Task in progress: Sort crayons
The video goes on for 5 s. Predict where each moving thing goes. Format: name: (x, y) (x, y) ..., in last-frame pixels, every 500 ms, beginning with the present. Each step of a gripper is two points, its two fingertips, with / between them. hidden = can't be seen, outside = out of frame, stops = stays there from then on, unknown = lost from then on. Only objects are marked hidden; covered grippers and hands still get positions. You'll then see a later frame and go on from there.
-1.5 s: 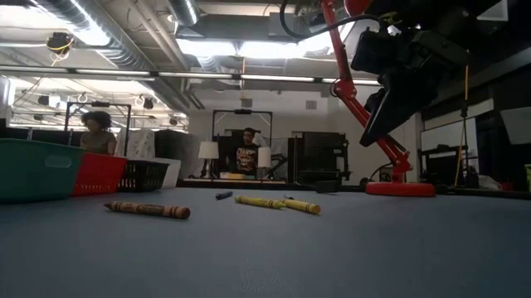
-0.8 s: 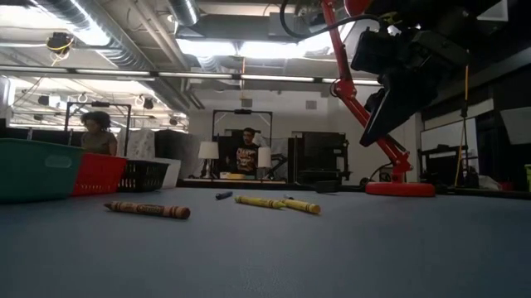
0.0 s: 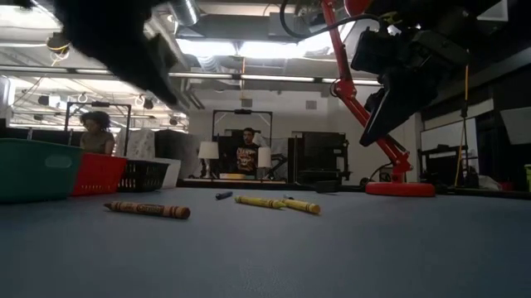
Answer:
brown crayon: (147, 209) (144, 190) (142, 170) (139, 151) (63, 110) (7, 112) (3, 116) hidden hidden hidden hidden
robot's left gripper: (174, 100)/(166, 93) (144, 215)/(131, 219) (139, 229)/(136, 230) (148, 156)/(148, 156) (73, 109)/(73, 109) outside outside (29, 104)/(23, 98) (139, 69)/(137, 59) (220, 110)/(228, 106) (229, 173)/(239, 173)

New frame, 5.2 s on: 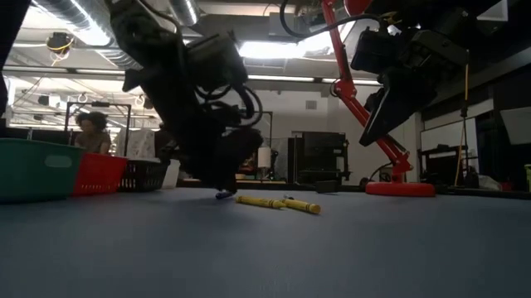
robot's left gripper: (224, 190)/(234, 191) (224, 200)/(229, 201) (226, 198)/(226, 198) (193, 128)/(193, 128) outside outside outside outside outside (205, 56)/(204, 47) (250, 127)/(248, 126)

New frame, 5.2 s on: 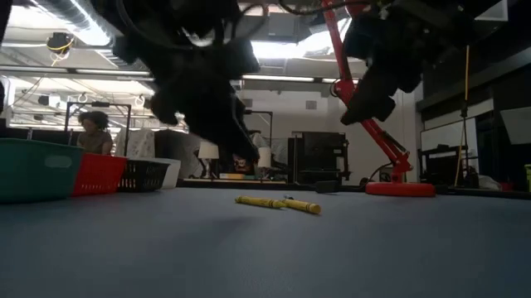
yellow-green crayon: (260, 202) (262, 202) (258, 201) (231, 139) (180, 119) (135, 133) hidden hidden hidden hidden hidden
yellow crayon: (300, 205) (311, 205) (335, 205) (344, 205) (344, 205) (344, 205) (344, 205) (347, 204) (343, 204) (307, 174) (291, 155)
robot's left gripper: (257, 157)/(254, 158) (252, 205)/(249, 207) (247, 207)/(247, 207) (228, 143)/(228, 143) (181, 118)/(181, 119) (128, 129)/(128, 130) (126, 129)/(127, 132) (138, 133)/(139, 135) (189, 122)/(191, 121) (203, 137)/(203, 135) (216, 150)/(213, 146)
robot's right gripper: (350, 110)/(345, 124) (340, 92)/(339, 110) (345, 89)/(349, 104) (332, 157)/(342, 165) (330, 182)/(341, 186) (331, 184)/(341, 187) (334, 203)/(345, 204) (338, 218)/(345, 217) (337, 216)/(339, 216) (306, 195)/(307, 195) (281, 153)/(281, 154)

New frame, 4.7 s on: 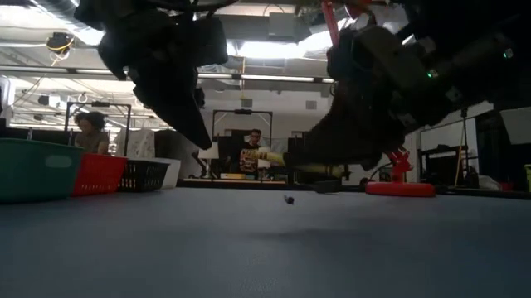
yellow crayon: (293, 162) (289, 150) (285, 137) (281, 124) (279, 118) (264, 113) (232, 108) (97, 77) (25, 94) (88, 101) hidden
robot's left gripper: (207, 148)/(205, 146) (229, 136)/(227, 132) (250, 115)/(248, 109) (252, 112)/(251, 105) (253, 110)/(252, 104) (253, 108)/(253, 107) (216, 102)/(215, 101) (80, 60)/(79, 58) (4, 74)/(4, 73) (73, 89)/(73, 88) (73, 90)/(74, 89)
robot's right gripper: (287, 166)/(288, 168) (280, 150)/(280, 152) (275, 138)/(275, 139) (269, 123)/(269, 125) (264, 108)/(265, 111) (265, 110)/(265, 112) (262, 109)/(265, 122) (271, 137)/(274, 146) stops

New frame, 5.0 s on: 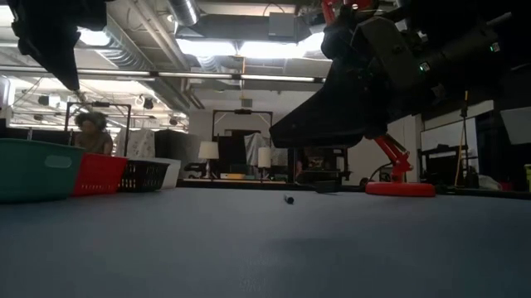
blue crayon: (289, 199) (289, 199) (289, 199) (289, 199) (289, 199) (290, 199) (292, 199) (287, 199) (282, 199) (259, 182) hidden
robot's left gripper: (73, 90)/(74, 89) (78, 89)/(80, 87) (102, 83)/(105, 81) (115, 95)/(118, 94) (115, 113)/(117, 113) (121, 113)/(123, 113) (122, 113)/(124, 113) stops
robot's right gripper: (271, 137)/(274, 146) (270, 136)/(277, 142) (268, 154)/(281, 161) (276, 178)/(289, 184) (282, 201)/(296, 205) (290, 212)/(304, 215) (296, 214)/(302, 215) (294, 219)/(297, 218) (294, 224)/(295, 222) (272, 208)/(273, 208) (180, 87)/(181, 89)

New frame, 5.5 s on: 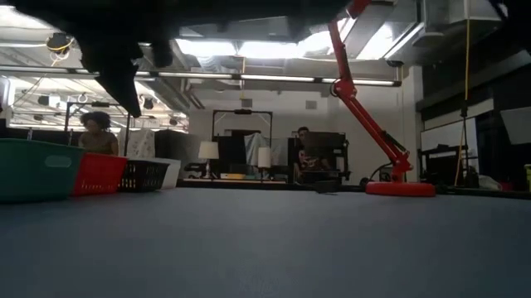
robot's left gripper: (136, 115)/(137, 116) (142, 119)/(143, 120) (142, 119)/(143, 120) (79, 82)/(79, 77) outside outside outside outside outside outside (113, 38)/(112, 37)
robot's right gripper: outside outside outside outside outside outside outside outside (8, 67)/(25, 76) (169, 21)/(169, 23) outside

